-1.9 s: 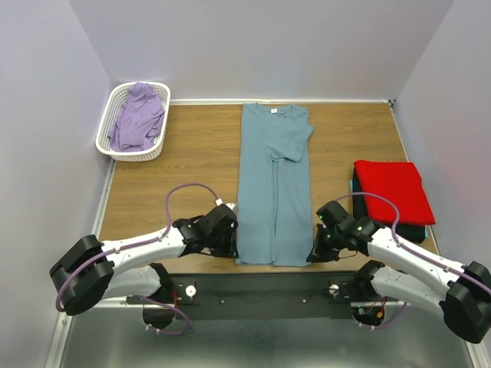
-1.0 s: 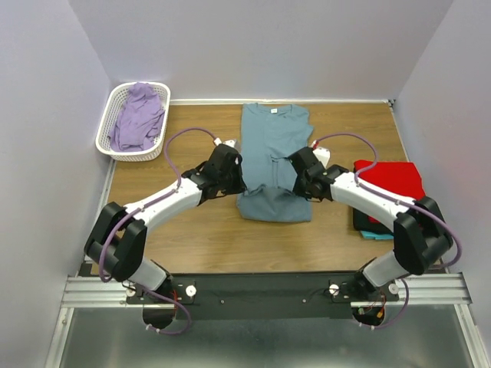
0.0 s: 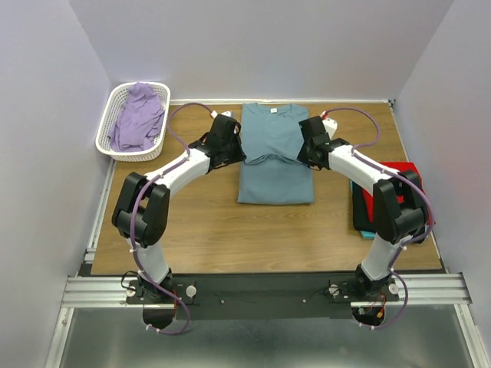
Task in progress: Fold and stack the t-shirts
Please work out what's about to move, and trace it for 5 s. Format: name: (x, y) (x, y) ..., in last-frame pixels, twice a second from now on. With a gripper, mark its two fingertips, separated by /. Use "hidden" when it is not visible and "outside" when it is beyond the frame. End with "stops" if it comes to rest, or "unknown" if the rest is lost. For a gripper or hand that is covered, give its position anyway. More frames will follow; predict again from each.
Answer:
blue-grey t-shirt: (275, 156) (275, 153) (275, 153) (275, 155) (276, 156) (276, 155) (274, 159) (269, 182) (272, 189) stops
robot's left gripper: (244, 156)/(244, 156) (230, 151)/(241, 148) (252, 157)/(252, 157) (260, 191)/(260, 191) (260, 183)/(260, 183) (242, 160)/(242, 160) (231, 160)/(231, 160) (228, 168)/(228, 168) (228, 181)/(228, 181) stops
robot's right gripper: (304, 159)/(304, 159) (299, 149)/(312, 155) (289, 167)/(300, 171) (300, 194)/(308, 198) (298, 183)/(307, 186) (273, 156)/(283, 158) (268, 164)/(279, 165) (263, 191)/(275, 191) (270, 194)/(285, 194) (317, 170)/(326, 175) (314, 164)/(321, 169)

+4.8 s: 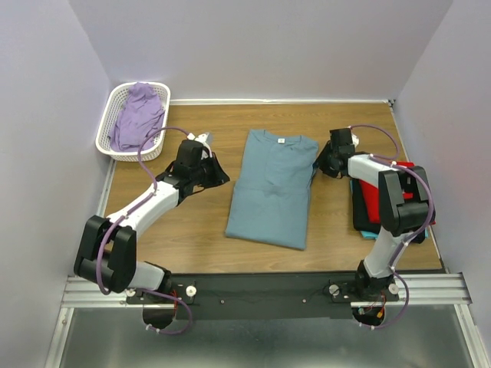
robot's left gripper: (229, 178)/(229, 178) (228, 181)/(228, 181) (229, 181)/(229, 181) (229, 182)/(229, 182) (228, 184)/(228, 184) (229, 184)/(229, 184) (229, 184)/(229, 184) (229, 185)/(229, 185) (229, 184)/(229, 184) (239, 188)/(239, 188) (244, 187)/(244, 187)
robot's right gripper: (315, 165)/(323, 171) (315, 165)/(321, 169) (317, 165)/(317, 165) (303, 157)/(303, 157) (283, 163)/(283, 163) (279, 153)/(285, 155) (291, 159)/(292, 159) (287, 153)/(287, 153) (273, 148)/(278, 150) (280, 143)/(286, 145) (298, 177)/(303, 179)

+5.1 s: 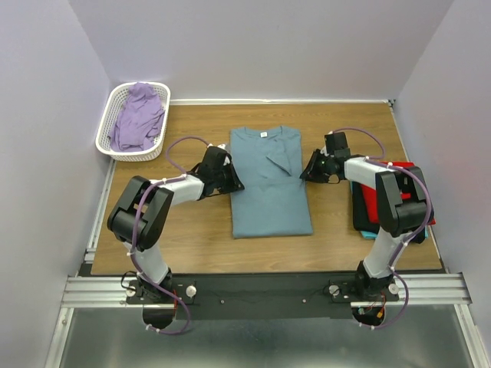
robot's left gripper: (244, 187)/(244, 187) (241, 185)/(241, 185) (235, 183)/(235, 183) (231, 184)/(231, 184) (230, 183)/(231, 183) (223, 200)/(229, 199) (229, 228)/(235, 227) (237, 232)/(243, 232) (235, 239)/(240, 238) (237, 238)/(244, 237) (241, 236)/(248, 235)
robot's right gripper: (300, 177)/(304, 179) (302, 177)/(303, 178) (303, 178)/(303, 178) (304, 178)/(304, 178) (301, 174)/(310, 178) (308, 191)/(319, 197) (304, 227)/(314, 232) (306, 231)/(312, 235) stops

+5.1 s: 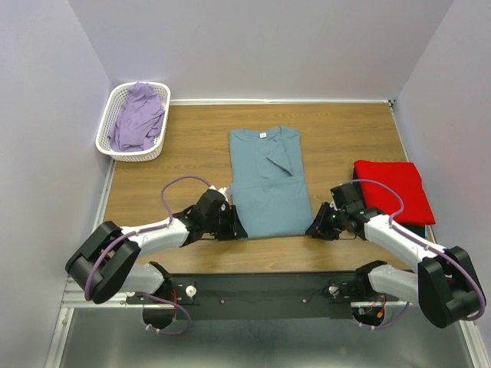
blue-grey t-shirt: (269, 184) (269, 184) (269, 185) (269, 187) (270, 185) (268, 179) (269, 174) (270, 166) (271, 162) stops
robot's left gripper: (241, 236)/(247, 235) (242, 237)/(242, 237) (240, 238)/(240, 238) (240, 224)/(240, 224) (237, 213)/(237, 213) (233, 185)/(233, 185) (241, 159)/(241, 159) (249, 134)/(249, 134) (232, 131)/(239, 128) (247, 131)/(247, 131) (246, 135)/(246, 135)
robot's right gripper: (307, 232)/(311, 235) (308, 230)/(315, 234) (305, 233)/(305, 233) (308, 229)/(308, 229) (314, 217)/(314, 217) (309, 193)/(309, 193) (307, 168)/(307, 168) (305, 142)/(305, 142) (302, 138)/(315, 143) (280, 142)/(294, 145) (288, 141)/(301, 144)

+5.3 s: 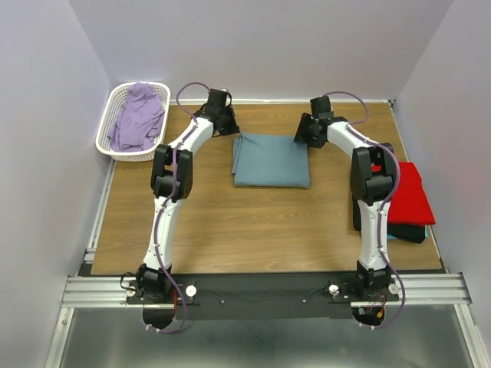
blue-grey t-shirt: (271, 161) (271, 161) (271, 161) (271, 161) (268, 160) (266, 159) (266, 159) (266, 159) (266, 159) (266, 159) (281, 158)
robot's left gripper: (239, 131)/(239, 131) (231, 125)/(234, 124) (238, 137)/(242, 136) (240, 146)/(240, 146) (236, 143)/(236, 143) (227, 142)/(232, 141) (255, 148)/(255, 148) (274, 171)/(274, 171) (274, 171)/(274, 171) (274, 171)/(274, 171) (271, 159)/(271, 159)
robot's right gripper: (295, 141)/(308, 145) (304, 143)/(318, 150) (296, 152)/(311, 158) (295, 156)/(310, 162) (292, 155)/(308, 162) (289, 155)/(304, 161) (282, 157)/(297, 163) (280, 157)/(297, 163) (282, 162)/(298, 169) (287, 166)/(290, 168) (307, 173)/(307, 173)

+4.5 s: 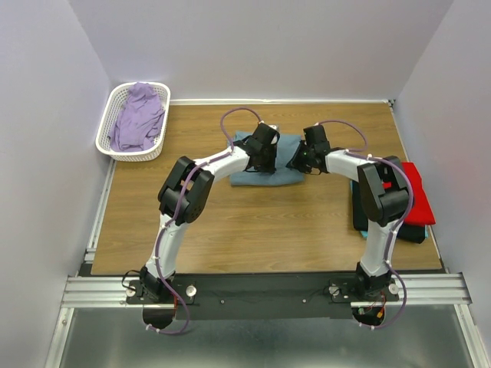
blue-grey t-shirt: (266, 159) (282, 158) (298, 156) (345, 146) (376, 148) (394, 148) (407, 142) (405, 156) (393, 192) (394, 196) (394, 196)
robot's left gripper: (274, 171)/(274, 171) (271, 156)/(271, 156) (267, 142)/(267, 142) (268, 140)/(268, 140) (270, 138)/(270, 138) (269, 138)/(269, 138) (270, 139)/(270, 139) (270, 139)/(270, 139) (271, 149)/(271, 149) (263, 151)/(263, 151) (230, 161)/(230, 161)
robot's right gripper: (289, 167)/(289, 168) (309, 172)/(309, 172) (327, 160)/(327, 160) (369, 148)/(369, 148) (391, 144)/(391, 144) (404, 136)/(404, 136) (413, 126)/(413, 126) (412, 147)/(412, 147) (401, 179)/(419, 201) (362, 167)/(382, 187) (274, 169)/(298, 174)

